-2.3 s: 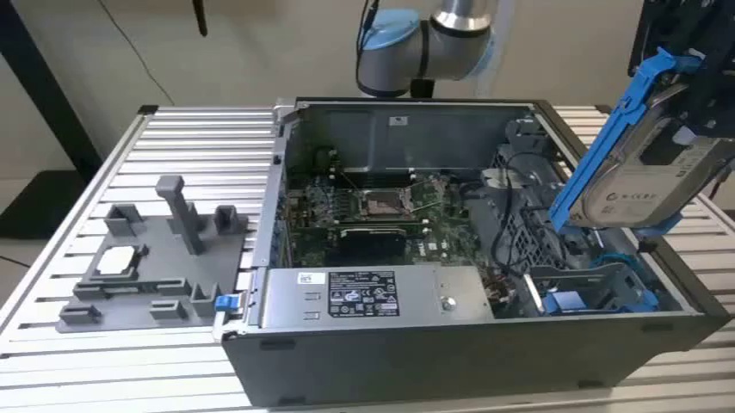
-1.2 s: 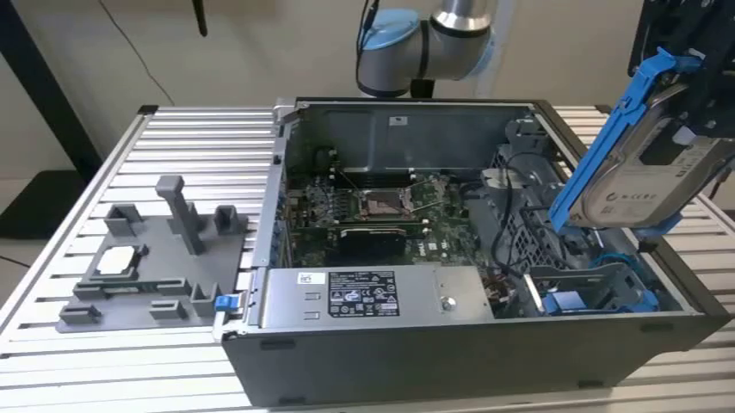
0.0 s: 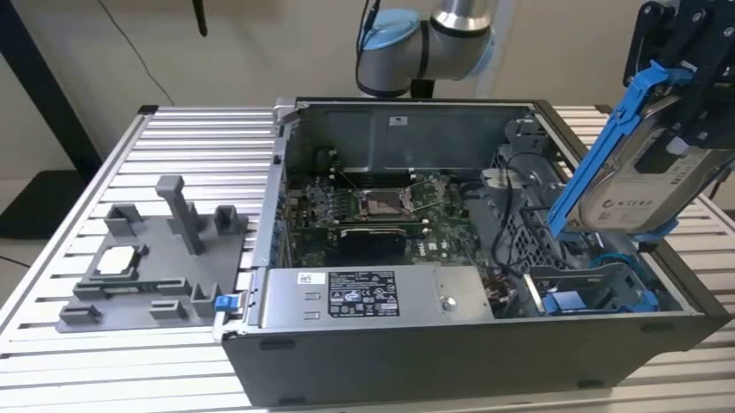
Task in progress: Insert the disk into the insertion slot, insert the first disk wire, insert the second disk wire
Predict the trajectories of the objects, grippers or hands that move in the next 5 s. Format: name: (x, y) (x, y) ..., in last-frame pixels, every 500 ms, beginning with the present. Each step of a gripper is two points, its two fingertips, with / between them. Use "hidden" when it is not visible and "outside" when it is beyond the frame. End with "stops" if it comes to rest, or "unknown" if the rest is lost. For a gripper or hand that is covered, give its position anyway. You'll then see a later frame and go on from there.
hard disk in blue caddy: (645, 161) (645, 161) (643, 163) (641, 168) (638, 173) (635, 179) (632, 184) (631, 186) (630, 186) (629, 188) (626, 193)
gripper: (637, 162)/(637, 162) (637, 162)/(637, 162) (636, 164)/(636, 164) (633, 169)/(633, 169) (631, 175)/(631, 175) (629, 181)/(629, 181) (626, 186)/(626, 186) (624, 188)/(624, 188) (624, 188)/(624, 188) (623, 190)/(623, 190) (621, 193)/(621, 193)

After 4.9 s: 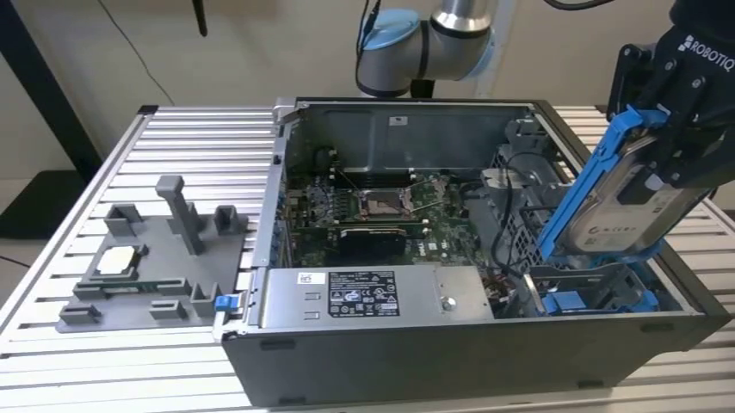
hard disk in blue caddy: (627, 192) (622, 197) (618, 203) (616, 210) (614, 215) (613, 220) (611, 226) stops
gripper: (621, 192)/(621, 192) (617, 197)/(617, 197) (613, 203)/(613, 203) (613, 210)/(613, 210) (617, 218)/(617, 218) (616, 224)/(616, 224) (612, 229)/(612, 229) stops

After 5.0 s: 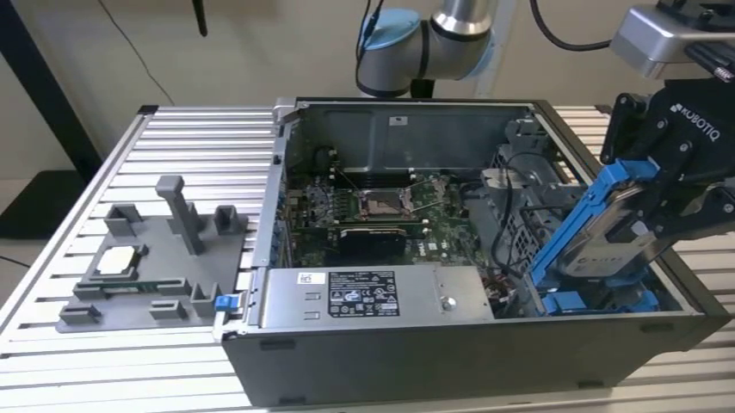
hard disk in blue caddy: (610, 227) (610, 229) (607, 235) (605, 240) (603, 245) (600, 249) (596, 258) (589, 271) (585, 278) (580, 286) (575, 295)
gripper: (610, 230)/(610, 230) (611, 232)/(611, 232) (609, 237)/(609, 237) (604, 243)/(604, 243) (600, 249)/(600, 249) (596, 254)/(596, 254) (596, 255)/(596, 255) (582, 211)/(630, 288) (586, 204)/(636, 281) (588, 201)/(639, 278) (590, 190)/(642, 265)

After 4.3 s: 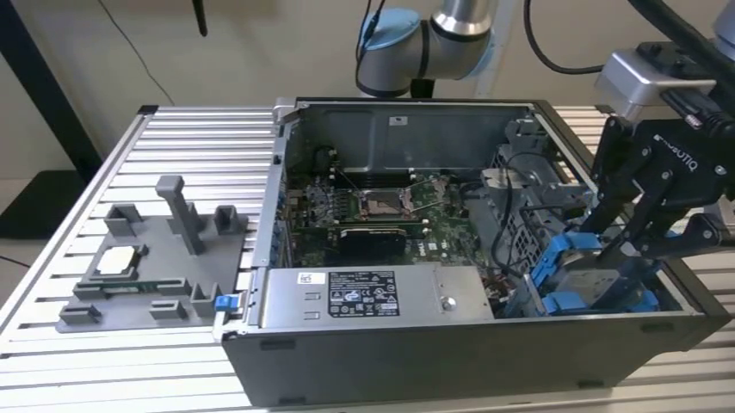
hard disk in blue caddy: (582, 282) (577, 291) (572, 300) (568, 307) stops
gripper: (586, 204)/(636, 281) (592, 193)/(645, 269) (586, 183)/(636, 256) (576, 171)/(622, 239) (569, 168)/(612, 232) (565, 170)/(608, 234) (560, 174)/(602, 238) (570, 213)/(570, 213) stops

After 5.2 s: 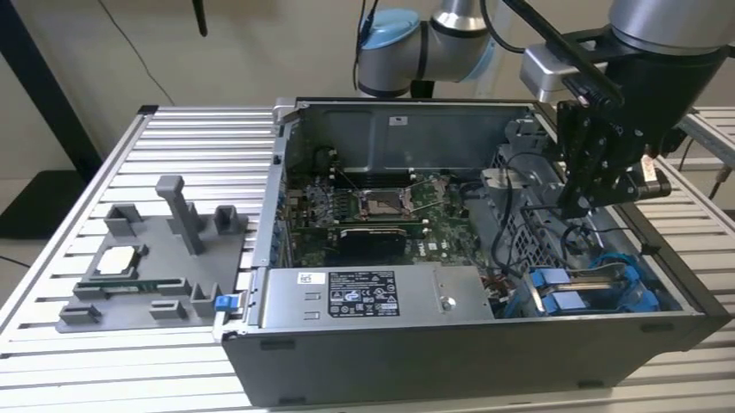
black disk cable: (540, 213) (541, 213) (543, 213) (547, 213) (549, 215) (552, 217) (555, 219) (558, 223) stops
gripper: (571, 212)/(571, 212) (572, 212)/(572, 212) (576, 215)/(576, 215) (581, 218)/(581, 218) (588, 221)/(588, 221) (592, 224)/(592, 224) (596, 229)/(596, 229) (600, 236)/(600, 236) (604, 242)/(604, 242) stops

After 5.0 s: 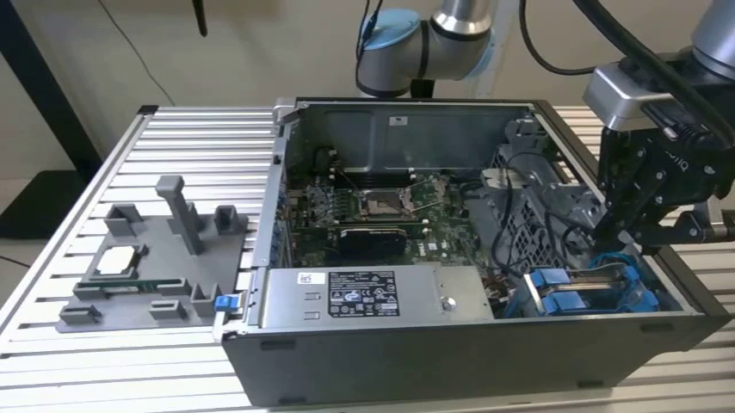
black disk cable: (562, 227) (562, 227) (562, 228) (563, 230) (564, 235) (565, 239) (566, 241) (572, 238) (578, 234) (581, 233) (581, 229)
gripper: (607, 244)/(607, 244) (607, 245)/(607, 245) (608, 246)/(608, 246) (608, 251)/(608, 251) (611, 259)/(611, 259) (611, 266)/(611, 266) (610, 271)/(610, 271) (617, 268)/(617, 268) (627, 266)/(627, 266) stops

